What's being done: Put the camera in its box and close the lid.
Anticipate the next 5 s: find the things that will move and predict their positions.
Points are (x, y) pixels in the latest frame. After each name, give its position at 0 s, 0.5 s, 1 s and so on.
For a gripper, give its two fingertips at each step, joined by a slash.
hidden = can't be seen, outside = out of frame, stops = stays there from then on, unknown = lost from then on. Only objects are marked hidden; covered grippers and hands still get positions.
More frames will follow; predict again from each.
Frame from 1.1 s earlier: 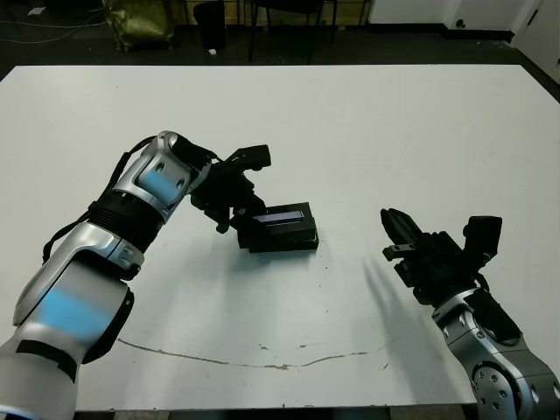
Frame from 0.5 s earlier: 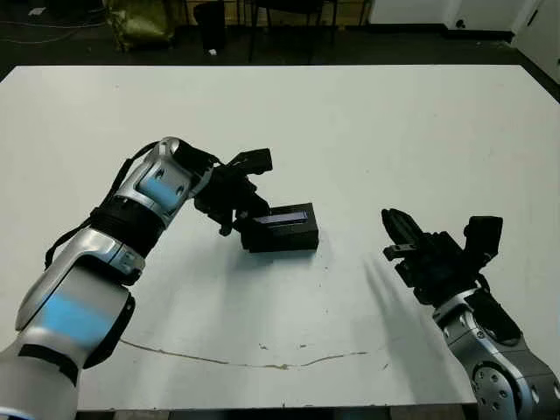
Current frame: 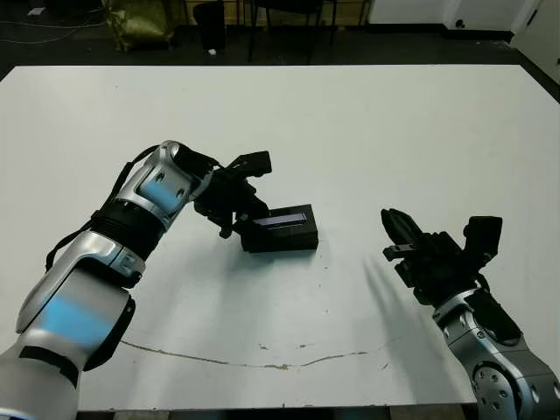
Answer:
black box lid with label: (279, 228) (283, 231) (286, 233) (289, 234) (285, 234) stops
left gripper: (276, 242)/(270, 216) (279, 243)/(274, 218) (283, 245)/(278, 219) (286, 246)/(281, 219) (295, 260)/(294, 217) (297, 272)/(301, 218) (293, 273)/(297, 218) (291, 271)/(293, 216) (279, 269)/(279, 216) (254, 271)/(253, 219) (226, 265)/(224, 220)
right gripper: (382, 209)/(390, 209) (387, 213)/(395, 213) (392, 217)/(400, 217) (395, 219)/(404, 219) (398, 218)/(407, 218) (398, 217)/(407, 217) (396, 218)/(405, 218) (395, 220)/(403, 219) (393, 220)/(402, 220) stops

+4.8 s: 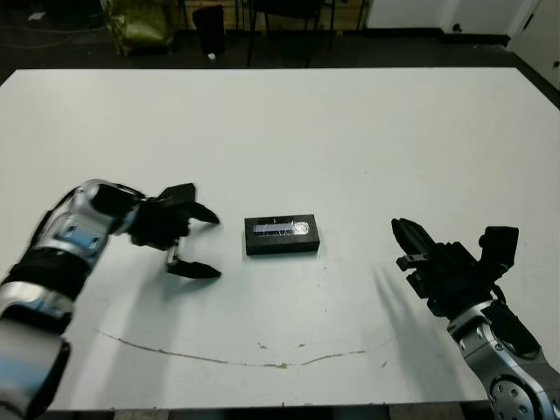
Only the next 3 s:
left gripper: (220, 275)/(220, 222) (233, 249)/(230, 215) (246, 223)/(240, 208) (259, 205)/(250, 205) (267, 211)/(259, 211) stops
right gripper: (393, 219)/(402, 219) (386, 221)/(394, 221) (379, 222)/(387, 222) (374, 224)/(382, 224) (373, 222)/(381, 222) (371, 219)/(380, 219) (370, 218)/(379, 217)

